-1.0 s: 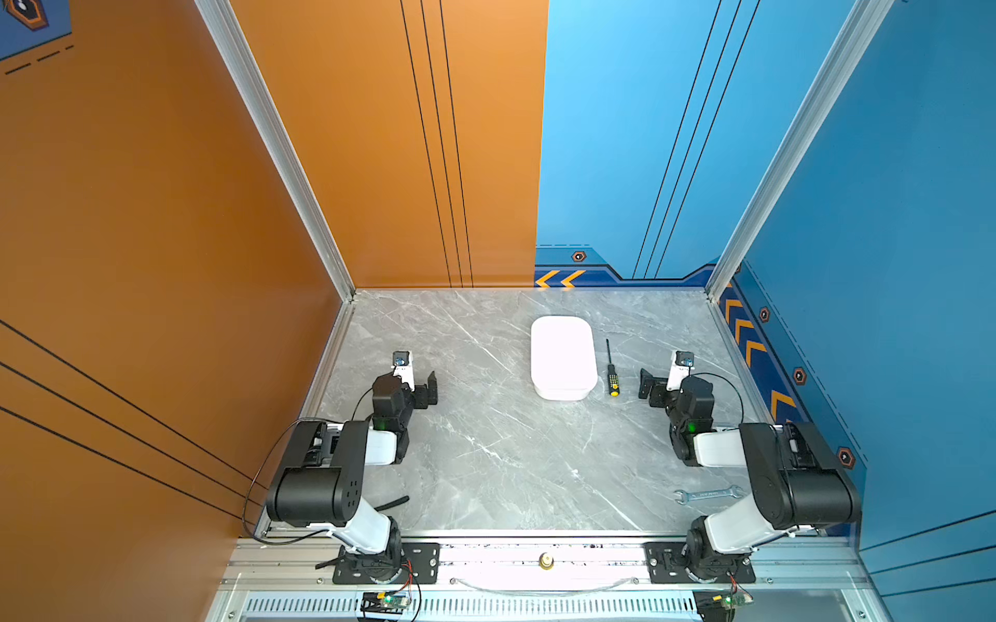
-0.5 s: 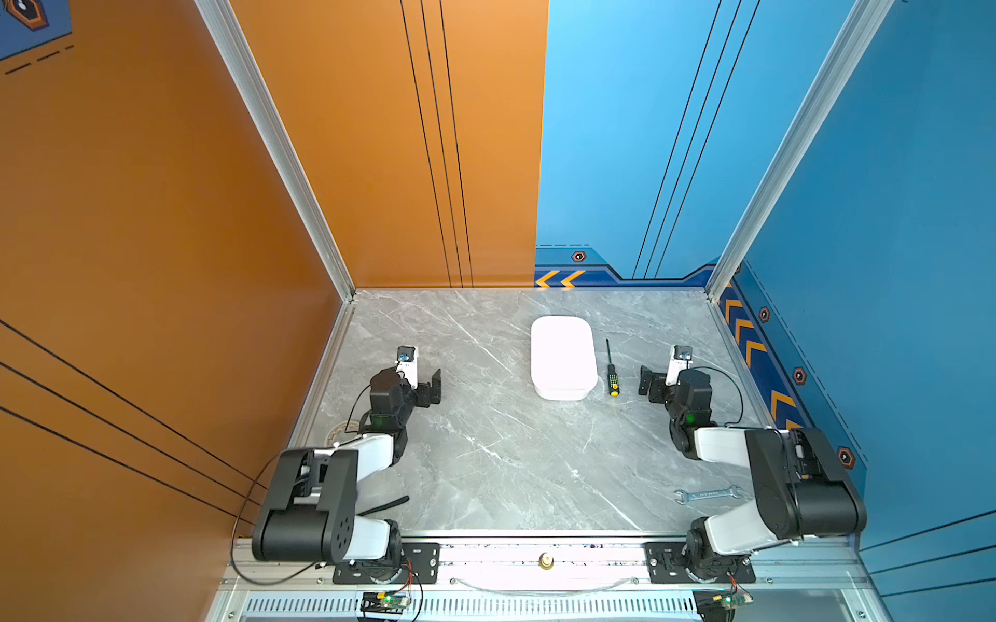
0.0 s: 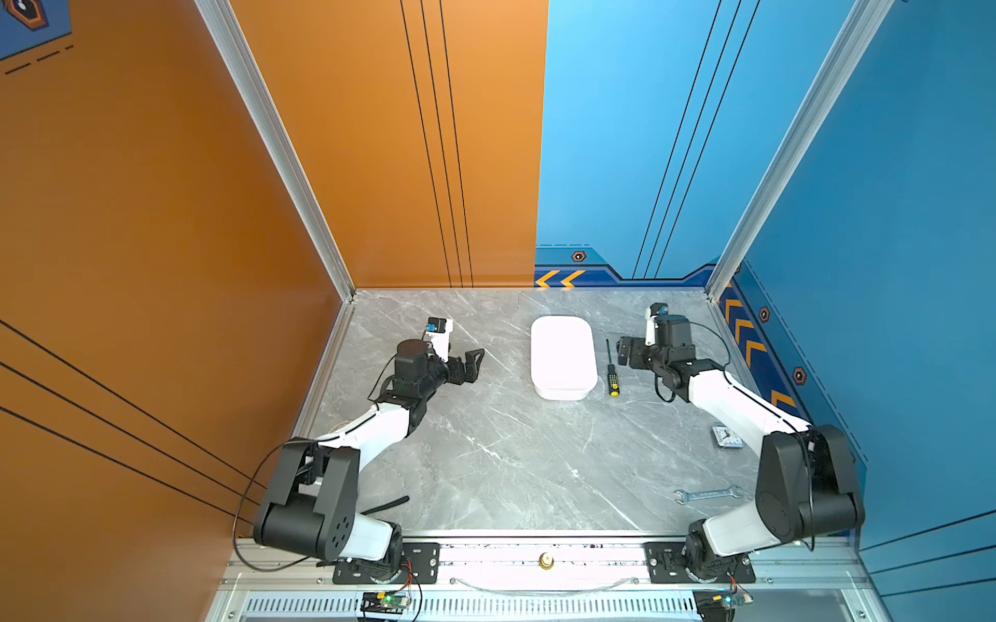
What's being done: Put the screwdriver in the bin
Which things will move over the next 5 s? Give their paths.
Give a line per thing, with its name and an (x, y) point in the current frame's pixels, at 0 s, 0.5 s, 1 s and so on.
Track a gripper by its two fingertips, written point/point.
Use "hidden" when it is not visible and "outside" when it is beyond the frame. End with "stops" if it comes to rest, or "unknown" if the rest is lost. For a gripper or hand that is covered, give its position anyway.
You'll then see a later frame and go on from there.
black and yellow screwdriver: (612, 370) (612, 370) (612, 370) (613, 370) (626, 354) (597, 326) (573, 348) (568, 353) (565, 358) stops
left gripper: (478, 364)/(484, 348) (503, 369)/(512, 355) (507, 371)/(516, 360) (507, 374)/(517, 364) (507, 376)/(517, 367) (513, 371)/(522, 362) (517, 367)/(526, 359) (517, 372)/(526, 364) (514, 376)/(521, 370) (512, 379)/(520, 373) (503, 379)/(510, 372)
right gripper: (618, 355)/(618, 342) (604, 379)/(619, 379) (605, 381)/(621, 381) (608, 381)/(618, 381) (621, 366)/(630, 366) (593, 337)/(602, 337) (568, 361)/(577, 361) (563, 365)/(573, 365) (562, 370)/(571, 370) (563, 373)/(572, 373) (565, 370)/(579, 368)

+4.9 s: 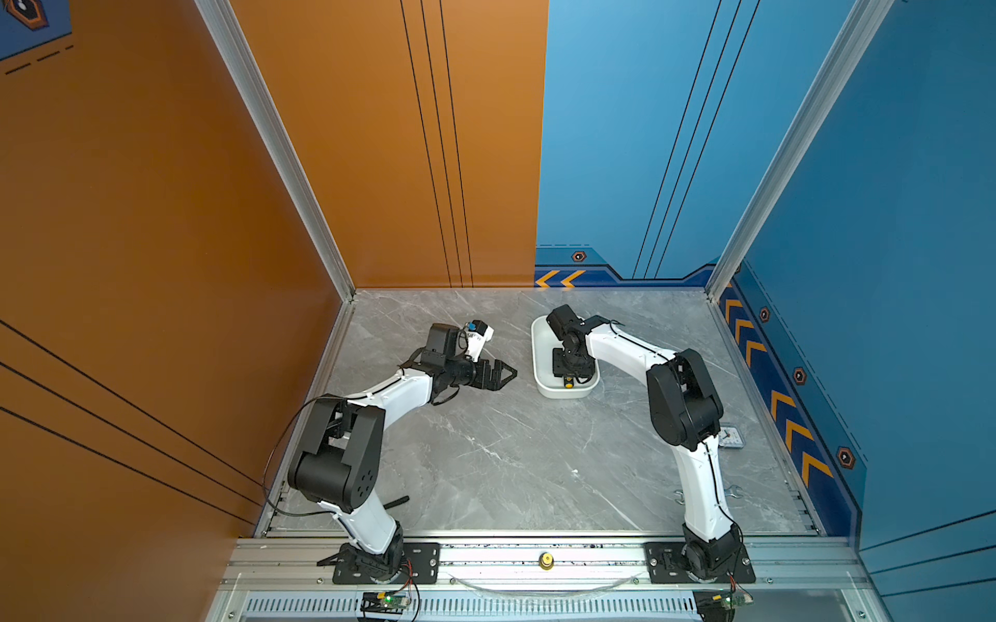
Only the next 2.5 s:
left gripper: (510, 378)/(518, 372) (453, 386)/(453, 371) (426, 391)/(420, 374) (430, 389)/(425, 374) (438, 390)/(435, 374) (440, 387)/(437, 372)
right gripper: (560, 373)/(576, 373) (596, 350)/(600, 337) (635, 375)/(636, 358) (643, 398)/(645, 381) (638, 387)/(641, 370) (638, 386)/(641, 370)

